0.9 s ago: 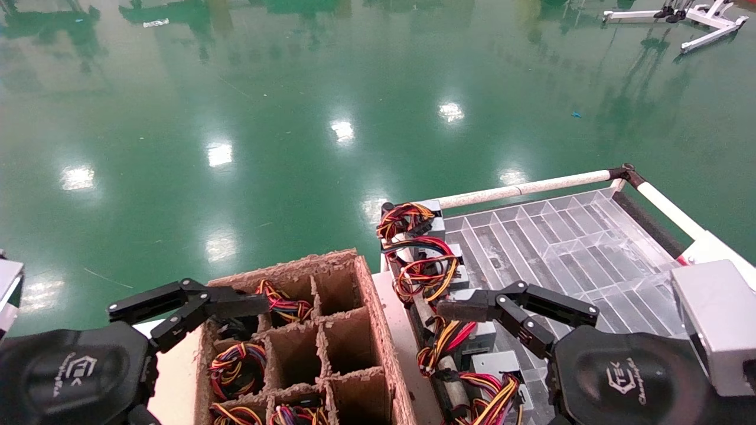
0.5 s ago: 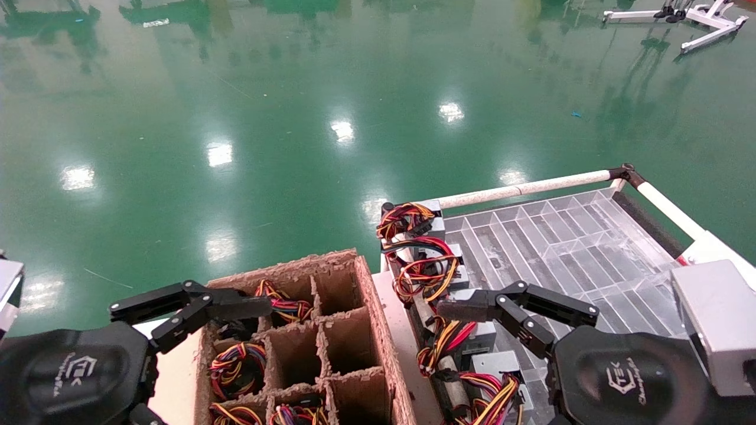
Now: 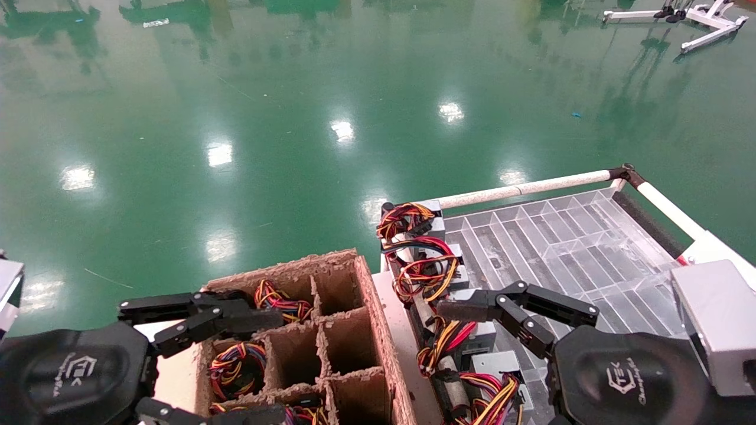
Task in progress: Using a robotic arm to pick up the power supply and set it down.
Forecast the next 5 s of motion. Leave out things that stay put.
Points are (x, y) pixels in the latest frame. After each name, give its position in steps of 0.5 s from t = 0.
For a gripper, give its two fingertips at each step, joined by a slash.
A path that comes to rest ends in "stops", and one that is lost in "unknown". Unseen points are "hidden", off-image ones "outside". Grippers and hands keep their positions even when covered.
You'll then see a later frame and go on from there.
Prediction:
grey power supply with coloured cables: (301, 421) (301, 421) (301, 421) (301, 421) (302, 415) (303, 404) (303, 393) (355, 288) (418, 159) (463, 153) (495, 153)
robot's left gripper: (277, 414)/(277, 313) (288, 382)/(287, 334) (291, 362)/(290, 351) (291, 360)/(290, 353) (290, 371)/(289, 344) (283, 400)/(282, 322) outside/(271, 306) outside/(268, 302) stops
robot's right gripper: outside/(445, 341) outside/(402, 375) outside/(336, 393) outside/(311, 390) outside/(298, 411) outside (302, 386)/(303, 381) (329, 227)/(331, 224) (400, 102)/(401, 99) (460, 76)/(461, 73) (483, 90)/(485, 88)

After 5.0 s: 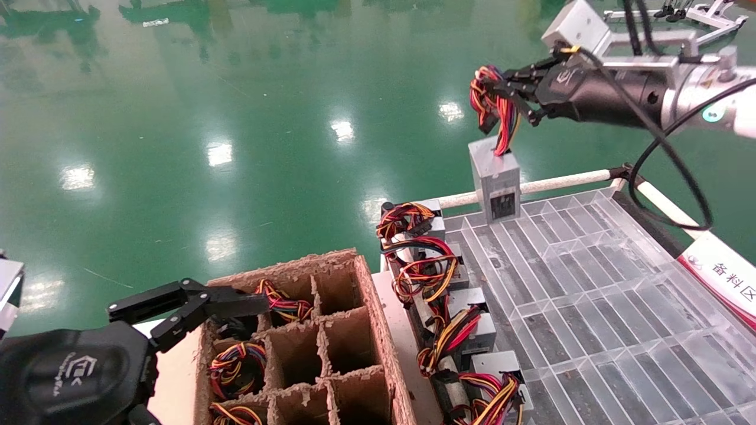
grey power supply with coloured cables: (495, 153) (464, 189) (472, 194) (479, 200) (481, 202) (484, 207) (476, 213) (471, 217) (463, 222) stops
robot's right gripper: (483, 90)/(485, 88) (462, 127)/(464, 126) (467, 150)/(469, 148) (486, 153)/(487, 151) (488, 143)/(489, 142) (487, 145)/(488, 143) (473, 157)/(475, 156) (470, 164)/(473, 161) (466, 169)/(477, 154) (454, 175)/(477, 148) (447, 191)/(477, 155)

